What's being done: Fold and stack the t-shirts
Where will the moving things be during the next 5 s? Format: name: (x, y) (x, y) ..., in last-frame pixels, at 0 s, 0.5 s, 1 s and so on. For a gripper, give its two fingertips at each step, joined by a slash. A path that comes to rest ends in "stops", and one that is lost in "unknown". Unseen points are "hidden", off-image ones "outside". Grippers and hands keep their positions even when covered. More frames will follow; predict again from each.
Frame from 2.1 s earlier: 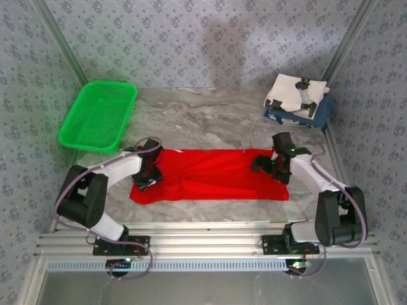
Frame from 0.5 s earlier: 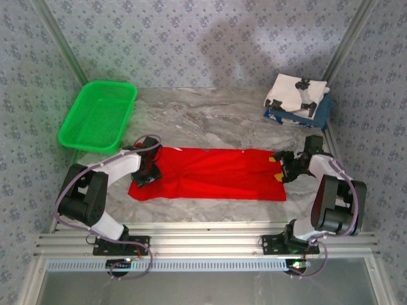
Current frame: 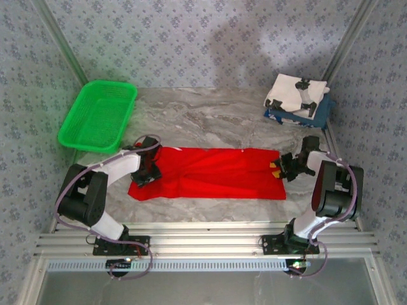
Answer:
red t-shirt: (207, 173) (205, 173) (205, 172) (205, 170) (210, 160) (215, 149) (213, 147) (208, 146) (204, 150) stops
robot's left gripper: (145, 184)/(155, 179) (143, 183)/(153, 178) (142, 182)/(151, 177) (145, 167)/(155, 163) (156, 137)/(166, 136) (163, 122)/(173, 122) (167, 115)/(178, 116) (178, 111)/(189, 109) (189, 106)/(199, 101) (193, 105)/(204, 99) (169, 72)/(186, 63)
robot's right gripper: (271, 166)/(273, 172) (276, 170)/(276, 170) (267, 184)/(267, 184) (272, 190)/(273, 191) (270, 184)/(278, 194) (253, 178)/(263, 183) (230, 190)/(239, 194) (197, 192)/(206, 196) (181, 194)/(189, 199) (178, 191)/(190, 198) (208, 175)/(220, 178)

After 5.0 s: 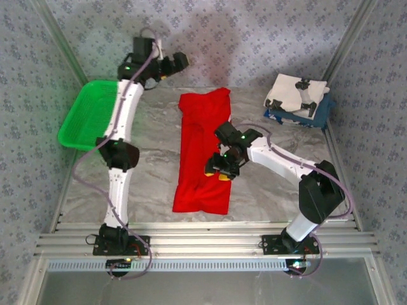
robot's left gripper: (170, 73)/(187, 64) (153, 156)/(172, 146) (159, 201)/(176, 191) (164, 211)/(176, 200) (165, 212)/(176, 203) (166, 211)/(176, 203) (181, 204)/(191, 197) (178, 210)/(187, 203) (184, 207)/(186, 206) stops
robot's right gripper: (208, 175)/(219, 178) (216, 195)/(222, 196) (227, 206)/(233, 206) (228, 205)/(239, 206) (222, 204)/(232, 207) (222, 204)/(232, 207) (222, 205)/(232, 208) (222, 205)/(232, 208) (222, 206)/(232, 209) (227, 208)/(227, 208) (221, 208)/(222, 208)

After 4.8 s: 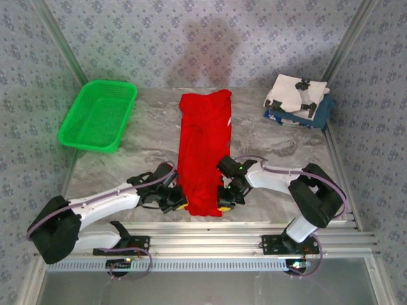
red t-shirt: (204, 153) (203, 157) (203, 150) (203, 140) (203, 136) (202, 134) (202, 133) (202, 132) stops
robot's left gripper: (186, 204)/(186, 204) (181, 212)/(181, 212) (184, 197)/(184, 197) (182, 160)/(182, 159) (183, 145)/(183, 145) (181, 138)/(181, 138) (184, 136)/(185, 135) (179, 112)/(188, 104) (181, 148)/(183, 147) (186, 129)/(188, 127) (171, 111)/(179, 103)
robot's right gripper: (220, 209)/(221, 209) (226, 212)/(226, 212) (226, 200)/(227, 200) (226, 163)/(227, 164) (228, 151)/(229, 151) (226, 143)/(227, 143) (228, 143)/(228, 143) (226, 121)/(233, 126) (225, 152)/(225, 152) (220, 132)/(221, 133) (223, 113)/(227, 118)

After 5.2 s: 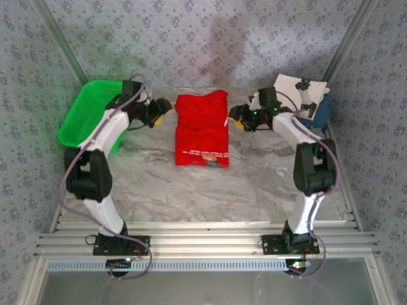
red t-shirt: (202, 130) (202, 130) (202, 130) (202, 130) (201, 146) (200, 161) (200, 151) (200, 148) (200, 147) stops
robot's left gripper: (163, 119)/(172, 110) (168, 167)/(177, 156) (175, 167)/(182, 155) (183, 158)/(186, 153) (180, 163)/(180, 162) (176, 190)/(177, 189) (172, 165)/(172, 164) (172, 141)/(172, 140) (177, 135)/(178, 134) stops
robot's right gripper: (228, 117)/(234, 124) (230, 168)/(239, 177) (222, 161)/(229, 169) (220, 159)/(222, 162) (223, 165)/(224, 165) (226, 192)/(227, 192) (222, 163)/(223, 163) (221, 138)/(221, 139) (223, 133)/(223, 134) (224, 133)/(224, 134) (228, 140)/(228, 140)

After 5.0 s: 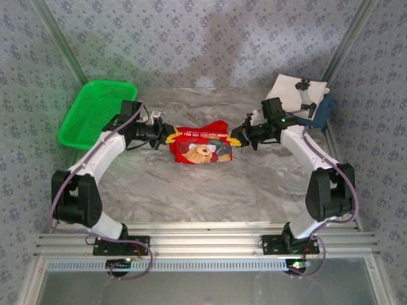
red t-shirt: (202, 144) (201, 105) (204, 118) (203, 154) (206, 177) stops
robot's left gripper: (178, 135)/(179, 135) (187, 78)/(187, 77) (184, 100)/(185, 100) (177, 179)/(177, 178) (163, 208)/(173, 200) (163, 199)/(175, 188) (171, 187)/(180, 178) (174, 187)/(182, 180) (188, 180)/(188, 180) (185, 176)/(185, 176) (180, 183)/(186, 179)
robot's right gripper: (228, 140)/(228, 140) (227, 98)/(227, 98) (229, 120)/(229, 120) (227, 181)/(228, 182) (235, 212)/(242, 217) (234, 182)/(246, 188) (230, 172)/(238, 175) (228, 172)/(235, 174) (227, 173)/(231, 174) (229, 168)/(229, 168) (230, 173)/(231, 173)

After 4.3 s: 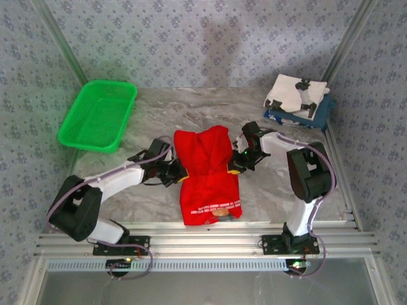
red t-shirt: (207, 175) (206, 176) (206, 177) (205, 178) (207, 169) (207, 167) stops
robot's left gripper: (187, 177)/(187, 177) (181, 180)/(184, 178) (177, 190)/(183, 185) (176, 192)/(181, 189) (180, 170)/(182, 169) (180, 175)/(182, 173) (183, 166)/(183, 166) (188, 163)/(188, 163) (184, 168)/(184, 168) (181, 171)/(185, 169) (169, 164)/(179, 158)
robot's right gripper: (228, 172)/(229, 172) (231, 171)/(231, 171) (230, 174)/(230, 175) (230, 175)/(230, 175) (230, 171)/(231, 171) (230, 170)/(230, 170) (231, 169)/(231, 170) (232, 166)/(232, 166) (234, 169)/(235, 170) (237, 171)/(237, 171) (237, 161)/(247, 166)

